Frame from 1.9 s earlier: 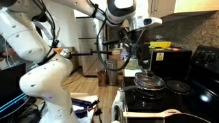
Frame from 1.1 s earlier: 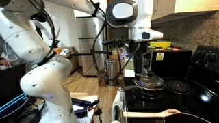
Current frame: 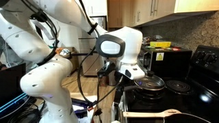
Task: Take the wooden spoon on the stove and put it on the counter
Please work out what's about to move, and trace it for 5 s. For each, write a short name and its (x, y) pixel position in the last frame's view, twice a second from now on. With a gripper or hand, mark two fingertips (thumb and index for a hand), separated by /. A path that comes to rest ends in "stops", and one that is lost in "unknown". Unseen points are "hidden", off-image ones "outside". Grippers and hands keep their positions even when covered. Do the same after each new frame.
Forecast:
wooden slotted spoon: (154, 114) (154, 114) (154, 114) (154, 114) (154, 114) (154, 114) (156, 115) (160, 113) (169, 99) (168, 81) (159, 69)
hand on the left: (5, 67)/(7, 69) outside outside outside outside outside outside outside (5, 59)/(8, 61) (7, 56)/(10, 59) (9, 55)/(11, 57)
gripper: (116, 106)/(119, 95) (120, 108)/(120, 95) (119, 112)/(118, 98) (118, 116)/(118, 101) (124, 121)/(122, 105) (125, 120)/(124, 108) (126, 118)/(125, 113) (127, 118)/(127, 112) (131, 103)/(131, 98) (135, 91)/(134, 87) (129, 73)/(127, 70)

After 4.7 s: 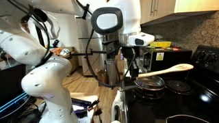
wooden slotted spoon: (164, 71) (154, 67) (143, 63) (133, 59) (131, 60) (130, 60) (131, 62) (133, 63) (133, 65) (132, 66) (132, 68)
hand on the left: (9, 55)/(11, 57) (9, 55)/(11, 58) (9, 55)/(12, 58) (9, 56)/(12, 58) (13, 55)/(16, 58) (15, 56)/(19, 58) (14, 57)/(18, 60) (12, 59)/(16, 61) (19, 59)/(24, 61) (23, 59)/(27, 61) (25, 60)/(28, 62)
gripper: (134, 81)/(132, 78) (126, 71)/(124, 68) (126, 70)/(123, 68) (125, 68)/(121, 66) (125, 69)/(121, 68) (125, 69)/(121, 68) (130, 68)/(127, 68) (132, 70)/(128, 69) (133, 70)/(130, 70) (133, 71)/(130, 71) (132, 72)/(129, 72)

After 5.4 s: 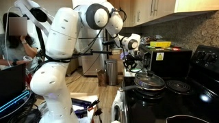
hand on the left: (25, 61)/(29, 62) (26, 62)/(30, 63) (26, 63)/(30, 64) (26, 63)/(30, 65) (26, 63)/(30, 65) (26, 63)/(29, 66) (25, 62)/(29, 64) (19, 61)/(23, 63) (11, 59)/(15, 61) (2, 60)/(5, 62) outside
gripper: (130, 72)/(127, 71) (129, 73)/(126, 73) (129, 74)/(126, 74) (131, 77)/(128, 76) (132, 77)/(129, 77) (132, 78)/(129, 77) (134, 77)/(126, 76) (134, 74)/(126, 72) (132, 71)/(124, 68) (130, 66)/(122, 62) (136, 67)/(127, 62)

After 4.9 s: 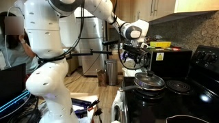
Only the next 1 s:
gripper: (134, 67)/(125, 63) (142, 66)/(133, 61) (147, 65)/(136, 60)

